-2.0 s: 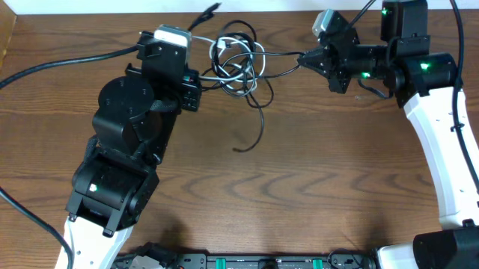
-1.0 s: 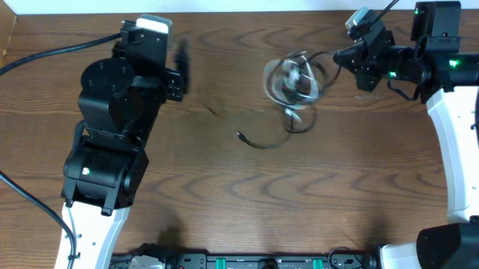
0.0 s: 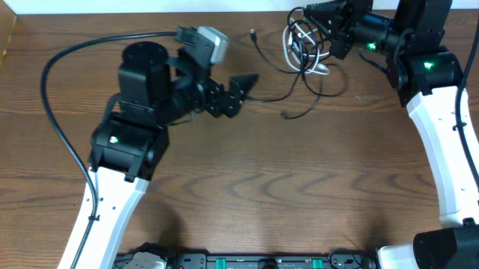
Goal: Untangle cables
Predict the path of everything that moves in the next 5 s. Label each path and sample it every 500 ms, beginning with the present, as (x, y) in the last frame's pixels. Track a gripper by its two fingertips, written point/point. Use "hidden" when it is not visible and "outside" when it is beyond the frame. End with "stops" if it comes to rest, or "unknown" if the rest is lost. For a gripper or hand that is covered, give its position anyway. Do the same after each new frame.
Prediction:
white cable: (304, 49) (293, 44) (281, 41) (274, 40) (275, 51) (269, 64) (297, 65) (316, 64) stops
long black cable: (299, 71) (294, 68) (287, 66) (277, 69) (276, 67) (274, 78) (287, 87) (298, 90) stops
short black cable: (299, 51) (292, 47) (282, 44) (274, 44) (273, 50) (267, 61) (293, 73) (310, 78) stops
robot's left gripper: (224, 52)/(256, 75) (262, 61)/(288, 81) (265, 63)/(287, 78) (268, 64)/(270, 66) (263, 69)/(265, 70) (239, 66)/(240, 67) (213, 57)/(254, 80) (219, 57)/(260, 80) (223, 53)/(265, 76) (220, 56)/(262, 81) (220, 56)/(262, 81)
robot's right gripper: (304, 13)/(304, 13) outside outside outside (295, 4)/(295, 4) (309, 10)/(309, 10) (314, 10)/(314, 10) (300, 21)/(311, 12) (306, 45)/(321, 37) (311, 58)/(327, 52) (317, 65)/(331, 62)

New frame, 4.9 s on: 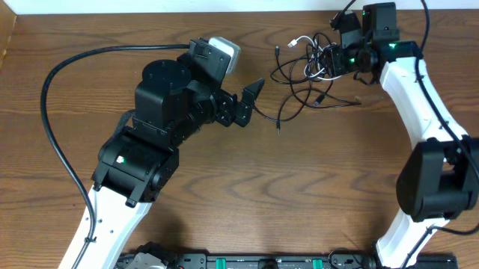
white cable: (317, 62) (317, 62) (317, 62) (317, 62) (305, 60) (308, 42) (282, 93) (282, 93) (281, 94) (275, 94) (287, 30)
long black cable: (302, 91) (302, 91) (302, 91) (301, 91) (303, 98) (306, 83) (294, 129) (294, 129) (294, 129) (290, 127) (275, 51)
short black cable: (308, 76) (308, 76) (308, 76) (307, 76) (300, 72) (309, 57) (280, 111) (280, 111) (280, 111) (272, 107) (286, 45)
robot's left gripper: (220, 56)/(262, 81) (226, 58)/(266, 82) (223, 52)/(262, 69) (225, 53)/(261, 69) (224, 54)/(261, 70) (224, 54)/(261, 70) (228, 51)/(264, 67) (221, 50)/(260, 66) (216, 52)/(257, 70) (216, 53)/(257, 71) (231, 54)/(267, 70)
robot's right gripper: (319, 61)/(334, 57) (316, 56)/(330, 53) (307, 61)/(314, 60) (311, 59)/(311, 59) (302, 32)/(302, 32) (317, 2)/(317, 2) (325, 4)/(326, 4) (300, 46)/(321, 40) (280, 85)/(290, 82) (275, 82)/(275, 82) (302, 19)/(302, 19)

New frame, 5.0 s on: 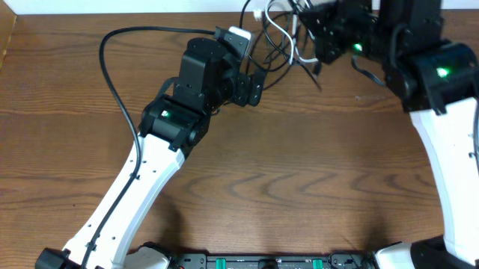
white cable: (287, 30) (297, 40) (295, 44) (281, 45) (275, 46) (282, 46) (296, 41) (312, 43) (277, 58) (135, 128) (219, 114)
long black cable: (275, 51) (293, 69) (286, 70) (277, 72) (272, 74) (275, 75) (290, 69) (305, 73) (287, 94) (170, 128) (228, 113)
short black cable: (286, 45) (293, 50) (293, 55) (282, 55) (277, 56) (277, 58) (258, 54) (252, 48) (214, 48) (143, 107) (225, 100)
robot's left gripper: (231, 54)/(267, 70) (238, 52)/(273, 69) (228, 50)/(268, 67) (237, 52)/(270, 64) (240, 53)/(261, 60) (241, 53)/(244, 53) (173, 42)/(175, 43) (116, 49)/(119, 49) (95, 51)/(98, 50) (140, 42)/(142, 42) (259, 39)/(260, 40)
robot's right gripper: (302, 19)/(302, 19) (308, 26)/(308, 26) (300, 26)/(300, 26) (286, 28)/(286, 28) (281, 31)/(281, 31) (293, 30)/(293, 30) (341, 23)/(341, 23) (358, 25)/(358, 25) (389, 23)/(389, 23) (358, 28)/(376, 23) (324, 51)/(342, 46)

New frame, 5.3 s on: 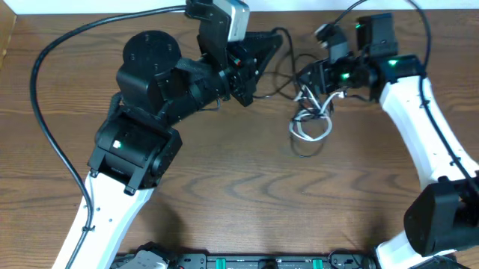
white cable: (313, 116) (280, 120) (256, 124) (252, 128) (248, 132) (249, 130) (243, 126) (240, 137) (233, 129) stops
long black cable: (299, 93) (284, 101) (274, 109) (272, 114) (268, 118) (267, 118) (266, 117) (263, 122) (260, 121) stops
short black cable: (299, 98) (270, 101) (250, 104) (245, 106) (241, 108) (239, 100) (233, 94) (229, 116) (224, 113) stops
robot's left gripper: (278, 35)/(280, 36) (279, 37)/(281, 38) (278, 28)/(280, 29) (274, 21)/(276, 22) (268, 13)/(270, 14) outside (250, 2)/(252, 3) (249, 23)/(251, 24) (243, 19)/(245, 20) (228, 12)/(260, 26) (225, 15)/(258, 29)
robot's right gripper: (297, 76)/(311, 71) (292, 90)/(308, 83) (273, 102)/(289, 94) (261, 113)/(269, 108) (255, 122)/(275, 109) (267, 119)/(267, 119) (255, 117)/(272, 104) (258, 122)/(280, 104) (257, 128)/(280, 109) (252, 141)/(274, 122) (253, 140)/(269, 128)

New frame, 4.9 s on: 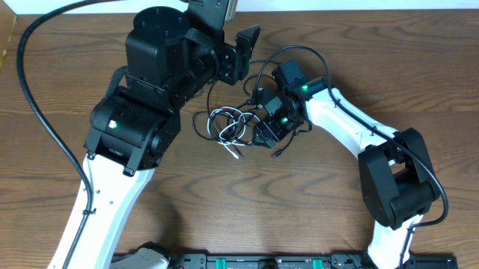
white cable: (231, 129) (231, 129) (231, 129) (231, 122) (244, 109) (266, 91) (281, 75) (281, 74) (269, 71) (243, 64) (218, 63)
long black cable: (259, 121) (259, 121) (259, 121) (258, 116) (275, 105) (303, 90) (315, 77) (317, 76) (308, 74) (303, 67) (314, 63)
short black cable: (222, 110) (222, 110) (223, 110) (226, 101) (239, 90) (259, 78) (273, 66) (276, 65) (265, 59) (236, 51) (214, 53)
robot's left gripper: (225, 14)/(258, 28) (236, 19)/(267, 36) (231, 19)/(264, 37) (224, 26)/(256, 42) (228, 23)/(258, 37) (250, 34)/(276, 44) (253, 37)/(272, 46) (258, 43)/(273, 51) (261, 40)/(263, 41) (215, 29)/(216, 29) (183, 23)/(185, 23)
robot's right gripper: (253, 142)/(270, 128) (252, 132)/(266, 119) (259, 127)/(259, 127) (250, 117)/(250, 117) (272, 60)/(272, 60) (299, 39)/(299, 39) (310, 19)/(310, 19) (314, 10)/(314, 10) (322, 13)/(322, 13) (364, 20)/(364, 20) (460, 16)/(460, 16)

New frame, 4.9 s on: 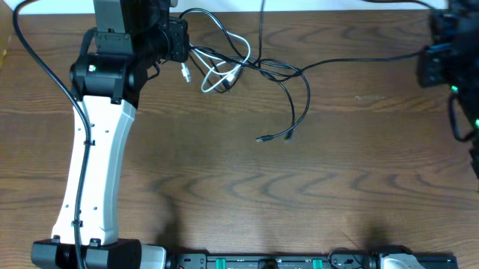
white cable: (219, 65) (213, 57) (189, 46) (161, 45) (140, 48) (144, 54) (145, 54) (166, 55) (189, 67) (199, 75) (208, 82)
long black cable: (311, 66) (329, 53) (350, 47) (356, 48) (357, 52) (353, 61) (343, 69) (325, 101) (329, 106) stops
short black cable: (215, 54) (212, 52) (189, 49) (162, 53) (142, 61) (151, 74) (160, 81) (176, 92) (198, 109) (210, 110) (221, 111)
robot's left gripper: (183, 23)/(185, 23) (179, 21)/(181, 21) (118, 10)/(120, 10) outside outside outside outside outside outside outside outside
robot's right gripper: (437, 16)/(437, 16) outside outside outside outside outside outside (409, 54)/(472, 41) (331, 84)/(368, 64) (260, 100)/(278, 75) (246, 107)/(257, 81)

